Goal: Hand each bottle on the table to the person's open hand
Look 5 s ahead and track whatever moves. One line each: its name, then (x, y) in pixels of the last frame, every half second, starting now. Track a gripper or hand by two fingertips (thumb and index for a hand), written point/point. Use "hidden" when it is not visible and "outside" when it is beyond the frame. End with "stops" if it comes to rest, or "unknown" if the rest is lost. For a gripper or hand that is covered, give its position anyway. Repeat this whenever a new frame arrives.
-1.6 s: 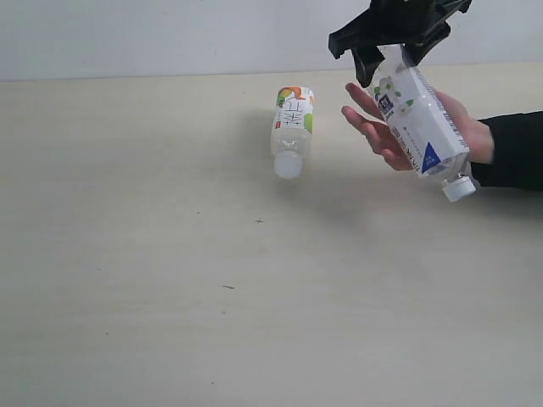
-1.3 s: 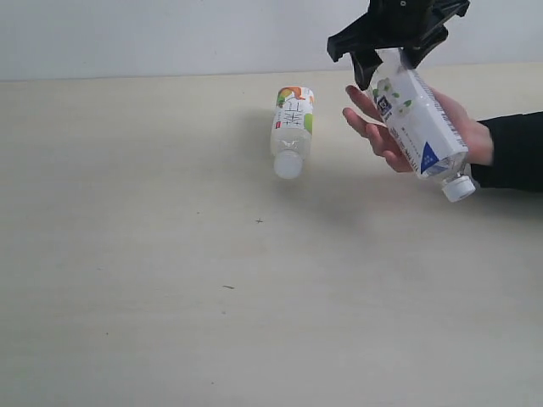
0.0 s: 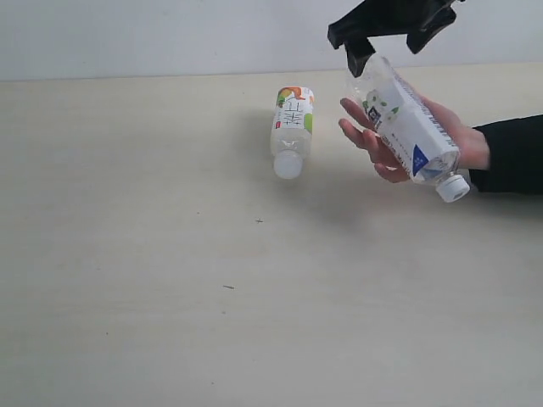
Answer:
clear bottle with white and blue label: (406, 127) (385, 114) (373, 108) hidden hidden hidden hidden hidden hidden hidden hidden
person's hand: (390, 81)/(341, 100) (386, 86)/(341, 118) (384, 89)/(341, 128) outside outside outside outside outside outside outside outside

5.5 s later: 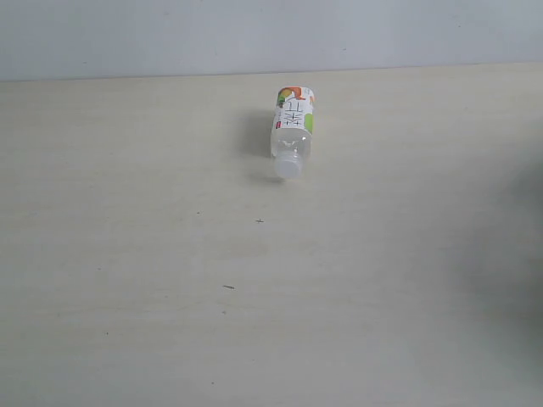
black robot gripper: outside outside outside outside (398, 94)/(442, 84) (269, 85)/(328, 76) (246, 67)/(328, 62) (251, 98)/(329, 88) (250, 96)/(329, 86) (258, 122)/(333, 114) (275, 127)/(317, 124)
person's hand: outside outside (396, 68)/(349, 96) (389, 83)/(340, 106) (388, 89)/(337, 121) (387, 95)/(336, 128) (385, 97)/(336, 128) (384, 98)/(336, 128) (384, 98)/(337, 126) stops

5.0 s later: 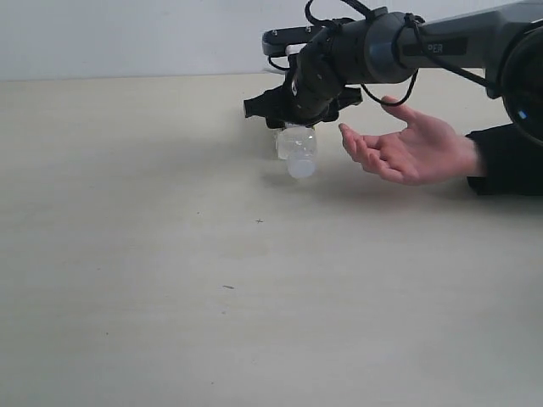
clear bottle with colorful fruit label: (296, 132) (310, 72) (377, 68) (420, 143) (402, 160) (393, 166) (396, 163) (399, 159) (400, 150) (415, 119) (436, 88)
black robot gripper: (275, 127)/(317, 124) (288, 59)/(329, 55) (354, 53)/(397, 47) (409, 144)/(442, 133) (391, 163)/(424, 153) (380, 170)/(414, 160) (374, 172)/(419, 158) (376, 150)/(435, 132) (391, 111)/(445, 95) outside outside
person's hand: (383, 100)/(340, 125) (383, 99)/(340, 125) (384, 100)/(339, 125) (388, 100)/(341, 127) (389, 104)/(342, 137) (389, 108)/(342, 147) (389, 107)/(342, 145) (391, 107)/(339, 145) (395, 99)/(337, 144) (410, 73)/(353, 126) (427, 51)/(378, 105)

